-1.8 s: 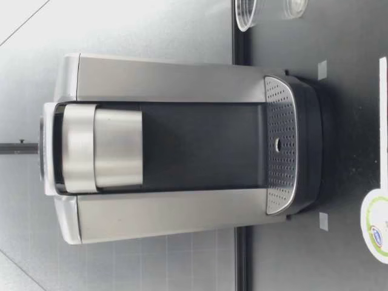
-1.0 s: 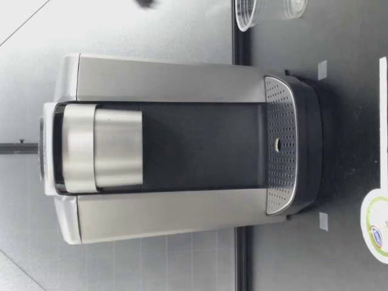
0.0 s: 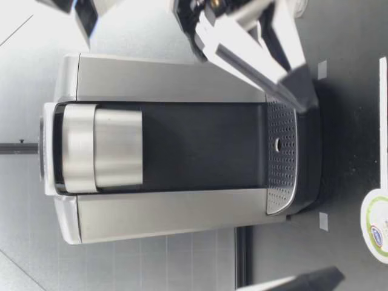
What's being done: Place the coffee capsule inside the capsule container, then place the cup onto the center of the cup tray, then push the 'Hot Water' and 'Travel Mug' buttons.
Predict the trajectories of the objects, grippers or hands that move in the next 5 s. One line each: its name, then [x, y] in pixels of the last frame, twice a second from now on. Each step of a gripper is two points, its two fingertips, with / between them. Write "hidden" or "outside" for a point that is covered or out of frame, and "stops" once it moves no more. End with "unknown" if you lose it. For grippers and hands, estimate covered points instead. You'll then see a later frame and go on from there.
white coffee capsule: [381, 226] [381, 226] [381, 226] [381, 226] [380, 225] [378, 222] [376, 221] [370, 224] [369, 225] [367, 222] [364, 220]
silver coffee machine lid: [69, 149] [69, 149] [69, 149] [69, 149] [69, 149] [69, 149] [69, 149] [69, 149] [69, 149] [56, 149] [37, 149]
left gripper: [341, 272]/[364, 290] [350, 251]/[372, 276] [360, 229]/[381, 261] [368, 212]/[387, 247] [367, 209]/[387, 241] [365, 210]/[387, 241] [361, 211]/[387, 240] [348, 216]/[387, 239] [344, 216]/[387, 238] [342, 214]/[385, 235] [338, 212]/[382, 233]
right gripper: [302, 112]/[313, 108] [324, 137]/[334, 132] [345, 162]/[355, 157] [364, 183]/[374, 177] [373, 190]/[382, 182] [368, 192]/[378, 184] [302, 180]/[312, 174] [147, 146]/[154, 144] [81, 133]/[88, 132] [31, 132]/[36, 133] [0, 129]/[2, 131]

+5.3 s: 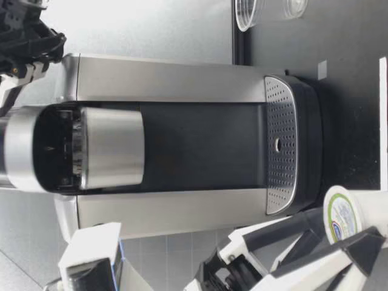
white coffee capsule: [361, 218] [299, 190] [110, 157] [22, 157] [24, 151] [47, 151] [63, 147] [67, 148] [67, 149] [67, 149] [76, 150]
silver coffee machine lid: [23, 149] [15, 149] [15, 149] [15, 149] [15, 149] [15, 149] [15, 149] [15, 149] [15, 149] [15, 149] [27, 150]
left gripper: [335, 210]/[379, 232] [267, 187]/[298, 207] [82, 156]/[105, 174] [14, 155]/[26, 166] [8, 149]/[32, 157] [29, 152]/[59, 157] [29, 157]/[61, 159] [34, 175]/[50, 180] [48, 225]/[58, 229] [55, 237]/[64, 241] [56, 237]/[65, 241]
right gripper: [0, 124]/[0, 126] [0, 116]/[2, 118] [0, 82]/[0, 85] [0, 59]/[0, 62] [0, 47]/[0, 50] [0, 44]/[0, 47] [0, 47]/[0, 50] [0, 58]/[0, 61] [16, 89]/[21, 92] [15, 117]/[21, 120] [3, 125]/[8, 127]

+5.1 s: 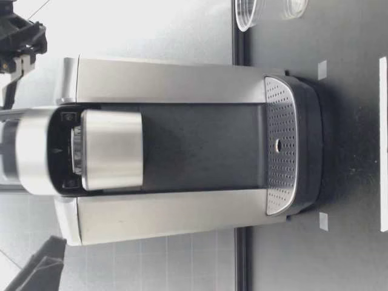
clear plastic cup: [270, 5] [270, 5] [270, 5] [270, 5] [270, 5] [270, 5] [270, 5] [270, 5] [258, 6] [243, 19] [234, 73]
silver coffee machine lid: [30, 150] [56, 149] [67, 149] stops
left gripper: [56, 237]/[65, 241] [52, 236]/[61, 240] [52, 236]/[62, 240] [81, 239]/[89, 251] [111, 235]/[116, 261] [125, 230]/[133, 258] [127, 231]/[135, 258] [131, 233]/[140, 260] [135, 236]/[144, 263] [138, 238]/[147, 267] [138, 241]/[147, 270]
right gripper: [0, 126]/[5, 127] [8, 130]/[15, 132] [24, 116]/[31, 117] [36, 60]/[43, 62] outside outside outside outside outside [227, 6]/[232, 5] [215, 40]/[220, 34]

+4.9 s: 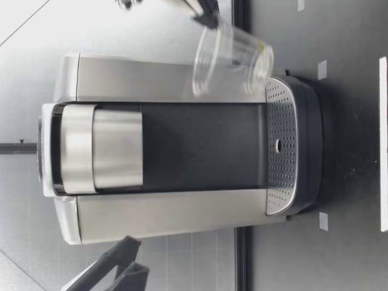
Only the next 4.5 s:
clear plastic cup: [232, 62] [242, 116] [241, 133] [246, 135] stops
left gripper: [136, 239]/[145, 267] [142, 249]/[152, 278] [141, 259]/[150, 289] [141, 262]/[149, 290] [149, 261]/[157, 288] [160, 259]/[166, 284] [170, 258]/[176, 279] [138, 241]/[145, 246] [92, 248]/[101, 252] [98, 252]/[107, 256]
right gripper: [213, 28]/[218, 23] [224, 84]/[229, 78] [224, 102]/[229, 95] [221, 108]/[229, 100] [215, 91]/[225, 82] [209, 69]/[221, 60] [203, 47]/[216, 37] [145, 31]/[151, 28] [98, 23]/[108, 21] [97, 25]/[108, 22]

